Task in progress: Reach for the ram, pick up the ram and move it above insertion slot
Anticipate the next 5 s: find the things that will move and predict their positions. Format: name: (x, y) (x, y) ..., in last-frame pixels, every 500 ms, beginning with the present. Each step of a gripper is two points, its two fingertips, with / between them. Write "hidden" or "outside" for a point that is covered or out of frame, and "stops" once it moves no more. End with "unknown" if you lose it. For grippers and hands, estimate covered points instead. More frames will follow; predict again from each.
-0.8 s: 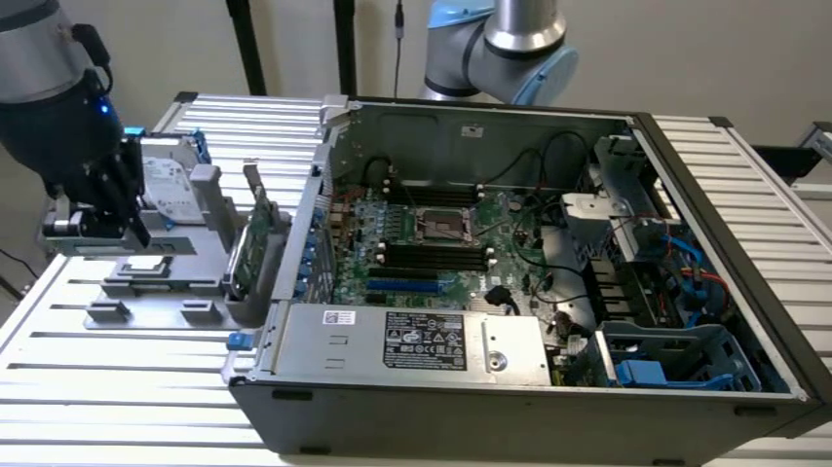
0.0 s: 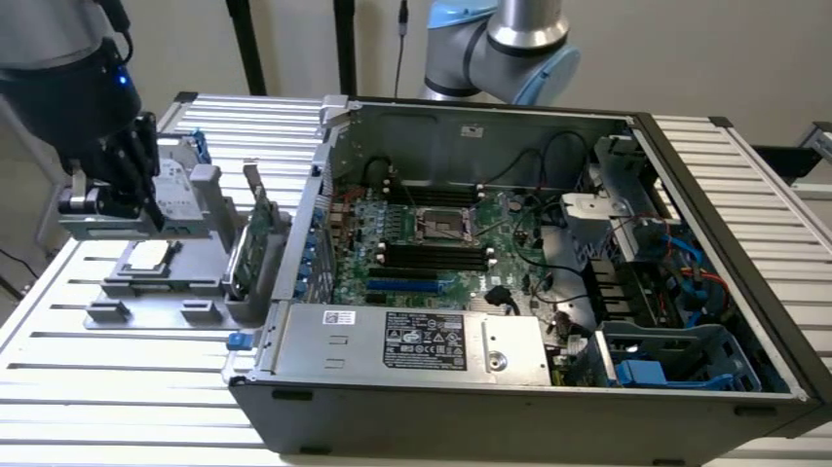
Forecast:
green RAM stick: (135, 228) (148, 215) (160, 202) (171, 189) (184, 182) (198, 177) (213, 173) (229, 170) (246, 166) (261, 163) (277, 160)
gripper: (154, 229)/(153, 231) (166, 216)/(165, 218) (180, 201)/(179, 203) (193, 186)/(192, 188) (206, 179)/(205, 180) (219, 174)/(218, 176) (234, 170)/(233, 172) (251, 167)/(250, 168) (267, 163)/(267, 165) (283, 160)/(282, 162) (298, 157)/(298, 159)

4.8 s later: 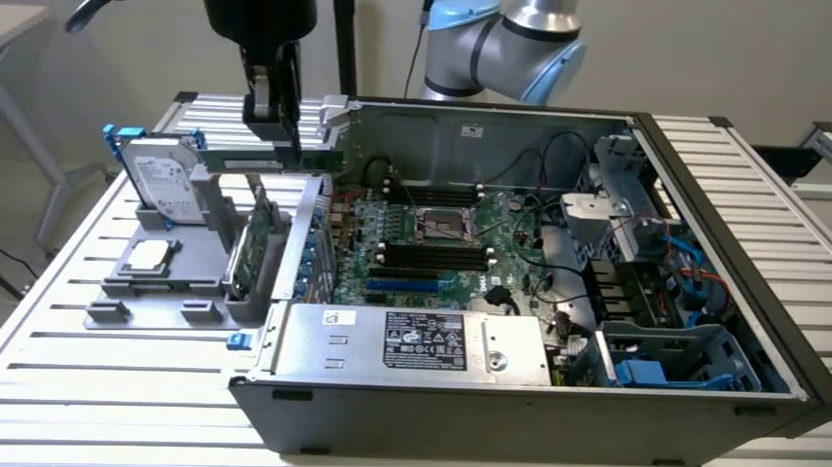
green RAM stick: (270, 161) (286, 158) (302, 155) (318, 152) (333, 149) (349, 147) (365, 145) (381, 142) (399, 140) (415, 139) (421, 138)
gripper: (292, 158)/(292, 160) (308, 155)/(307, 157) (323, 152)/(323, 154) (338, 150)/(338, 151) (353, 147)/(353, 149) (368, 145)/(368, 146) (383, 142)/(383, 144) (399, 141)/(399, 142) (416, 139)/(416, 141) (433, 138)/(434, 140) (441, 136)/(441, 138)

